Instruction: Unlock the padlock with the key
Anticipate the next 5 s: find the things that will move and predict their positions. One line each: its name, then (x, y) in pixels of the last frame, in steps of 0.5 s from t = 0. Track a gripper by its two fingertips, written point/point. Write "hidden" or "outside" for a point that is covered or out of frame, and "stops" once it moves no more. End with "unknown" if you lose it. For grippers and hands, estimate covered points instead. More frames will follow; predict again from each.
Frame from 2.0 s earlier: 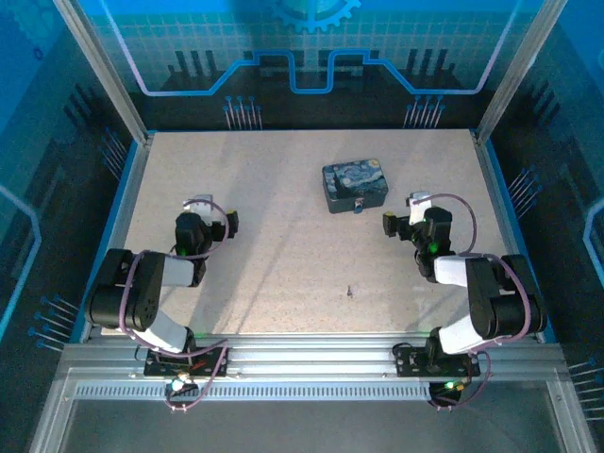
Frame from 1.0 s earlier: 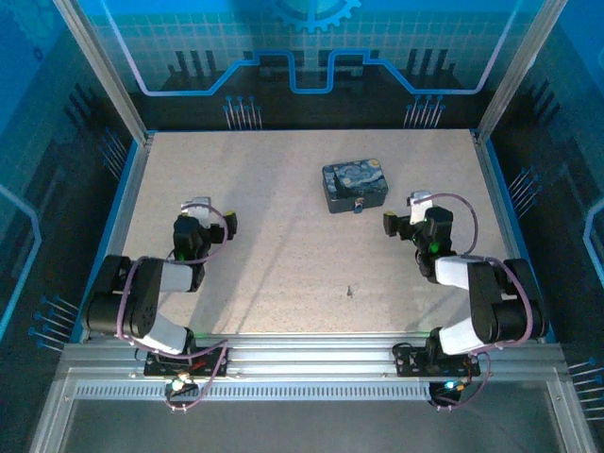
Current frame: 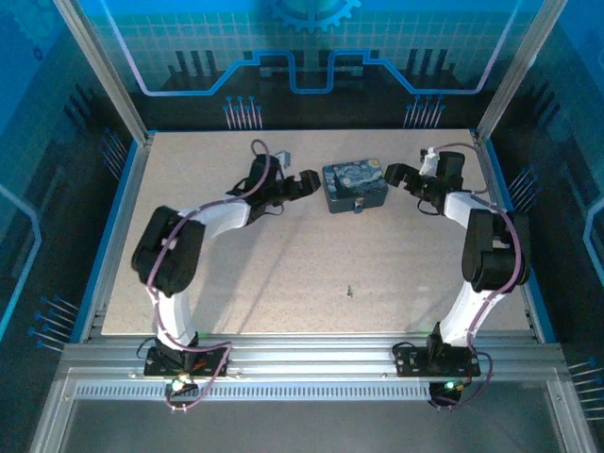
blue painted tin box: (355, 186) (353, 187) (344, 191) (325, 201) (311, 210) stops
small blue padlock: (359, 207) (356, 207) (345, 212) (324, 223) (308, 232) (308, 232) (308, 232) (308, 232) (308, 232) (308, 232) hidden
robot's left gripper: (293, 189)/(316, 180) (321, 185)/(341, 176) (315, 193)/(335, 183) (285, 207)/(306, 196) (271, 202)/(294, 191) (274, 231)/(298, 224) (275, 245)/(299, 237) (275, 245)/(299, 236) (274, 245)/(298, 236) (273, 242)/(297, 233) (294, 234)/(308, 224)
robot's right gripper: (386, 173)/(407, 182) (368, 179)/(383, 186) (358, 188)/(372, 193) (326, 210)/(343, 212) (340, 209)/(361, 211) (348, 273)/(366, 270) (346, 296)/(360, 293) (348, 297)/(357, 295) (350, 294)/(353, 294) (350, 289)/(350, 289) (337, 252)/(337, 252)

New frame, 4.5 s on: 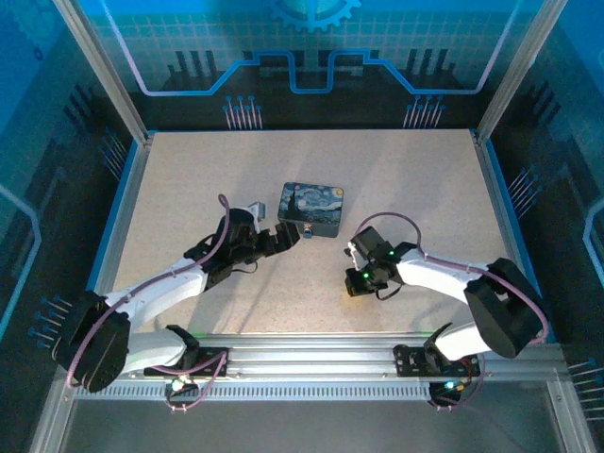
small metal key: hidden hidden hidden (320, 236) (321, 234) (322, 233) (324, 232) (326, 229) (326, 220) (323, 208) (322, 208)
robot's left gripper: (273, 242)/(297, 233) (294, 234)/(309, 224) (320, 231)/(327, 226) (326, 224)/(326, 224) (327, 223)/(327, 223) (327, 222)/(327, 222) (327, 222)/(327, 222) (311, 221)/(319, 217) (288, 244)/(307, 244) (292, 239)/(313, 242) (299, 233)/(315, 235)
robot's right gripper: (350, 289)/(350, 289) (336, 251)/(337, 251) (327, 241)/(327, 241) (325, 238)/(326, 237) (320, 237)/(323, 235) (323, 237)/(324, 236) (326, 235)/(326, 235) (332, 238)/(332, 238) (326, 216)/(327, 216) (325, 210)/(325, 210) (324, 210)/(325, 210)

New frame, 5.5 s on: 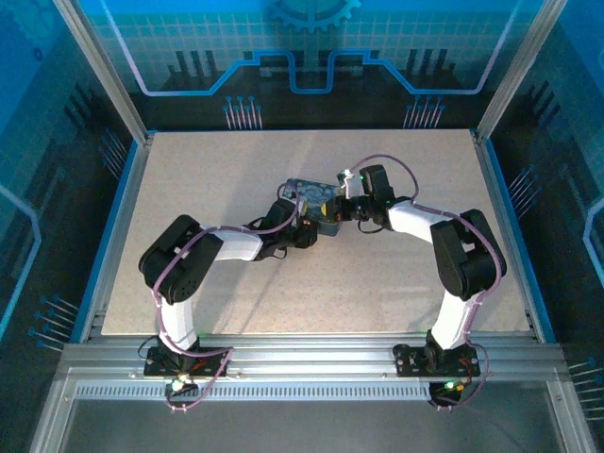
small metal key: (321, 208) (321, 208) (323, 213) (327, 234) (326, 241) (323, 239) (323, 238) (322, 237) (321, 237) (319, 234) (318, 232)
robot's left gripper: (302, 232)/(313, 233) (306, 231)/(314, 232) (310, 229)/(315, 229) stops
robot's right gripper: (324, 210)/(324, 210) (324, 210)/(324, 210) (326, 210)/(326, 210) (333, 237)/(333, 237) (331, 248)/(331, 248) (328, 243)/(328, 242) (326, 240)/(326, 240) (326, 240)/(326, 240) (323, 240)/(323, 240) (321, 237)/(321, 237) (320, 234)/(320, 234)

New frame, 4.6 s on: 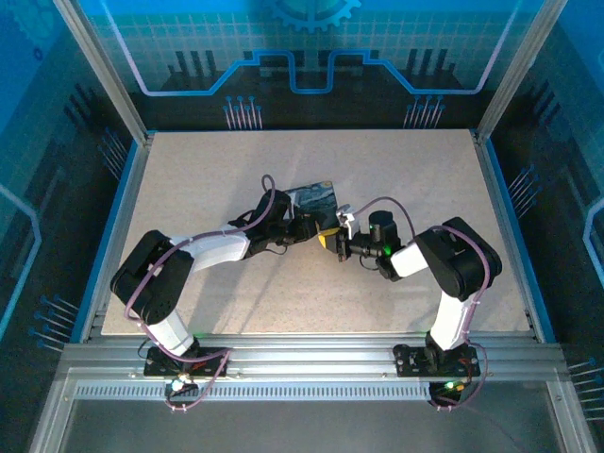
robot's left gripper: (313, 232)/(317, 231) (313, 231)/(317, 230) (313, 231)/(316, 230) (314, 233)/(318, 233) (313, 240)/(322, 238) (300, 248)/(312, 242) (305, 243)/(313, 234) (304, 243)/(310, 234) (309, 239)/(314, 231) (313, 235)/(315, 233) (313, 232)/(314, 230)
robot's right gripper: (320, 236)/(320, 236) (320, 234)/(320, 233) (318, 233)/(318, 233) (319, 236)/(319, 236) (321, 240)/(321, 240) (324, 244)/(324, 244) (318, 245)/(318, 245) (316, 245)/(316, 245) (315, 244)/(315, 244) (316, 243)/(319, 244) (326, 234)/(340, 225)

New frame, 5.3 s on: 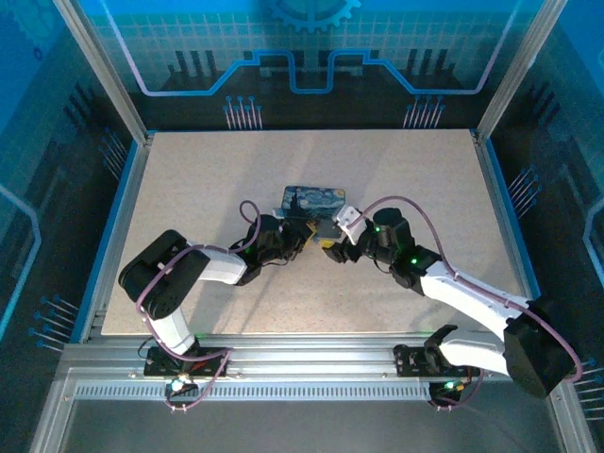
small metal key: (320, 243) hidden hidden hidden hidden (308, 241) (309, 241) hidden hidden (324, 245) (319, 247)
robot's left gripper: (312, 234)/(313, 231) (313, 236)/(314, 234) (313, 236)/(314, 234) (313, 236)/(314, 234) (312, 235)/(313, 233) (310, 234)/(311, 232) (309, 236)/(310, 233) (309, 238)/(311, 233) (306, 248)/(312, 238) (287, 239)/(295, 228) (256, 225)/(272, 211)
robot's right gripper: (323, 240)/(338, 219) (320, 259)/(325, 236) (316, 248)/(318, 237) (318, 241)/(318, 240) (317, 240)/(317, 240) (314, 240)/(314, 240) (312, 242)/(313, 242) (312, 243)/(312, 243) (321, 242)/(322, 242) (324, 245)/(325, 246) (328, 247)/(333, 249)

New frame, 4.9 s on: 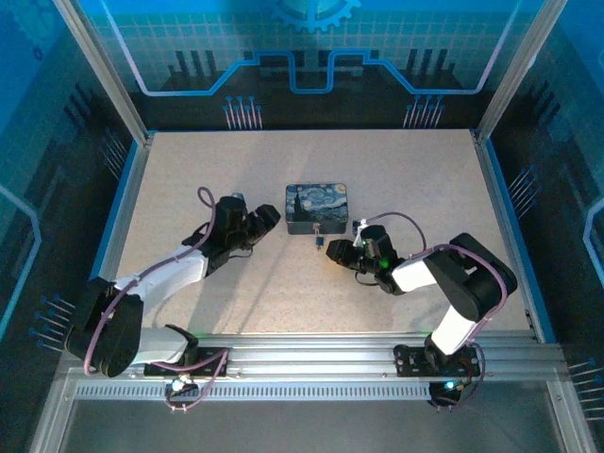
blue painted tin box: (317, 209) (317, 208) (316, 208) (311, 208) (309, 208) (309, 208) (308, 208) (308, 208) (307, 208) stops
small blue padlock: (319, 237) (319, 237) (319, 237) (320, 235) (320, 235) (320, 235) (320, 235) (320, 234) (320, 233) (327, 231) (335, 227)
small metal key: (319, 247) (318, 247) (318, 247) (317, 244) (317, 243) (317, 243) (316, 243) (315, 243) (314, 243) (320, 241) (329, 238)
robot's left gripper: (261, 230)/(276, 215) (271, 211)/(289, 200) (280, 221)/(294, 213) (280, 225)/(293, 217) (281, 225)/(294, 217) (281, 225)/(294, 217) (281, 225)/(294, 217) (281, 225)/(293, 217) (280, 227)/(293, 219) (280, 232)/(293, 223) (273, 233)/(290, 224)
robot's right gripper: (327, 247)/(331, 249) (328, 236)/(337, 238) (324, 222)/(332, 223) (327, 221)/(335, 221) (324, 231)/(330, 232) (321, 229)/(326, 231) (318, 227)/(322, 229) (319, 227)/(321, 228) (322, 229)/(323, 229) (327, 227)/(327, 227) (339, 224)/(339, 224)

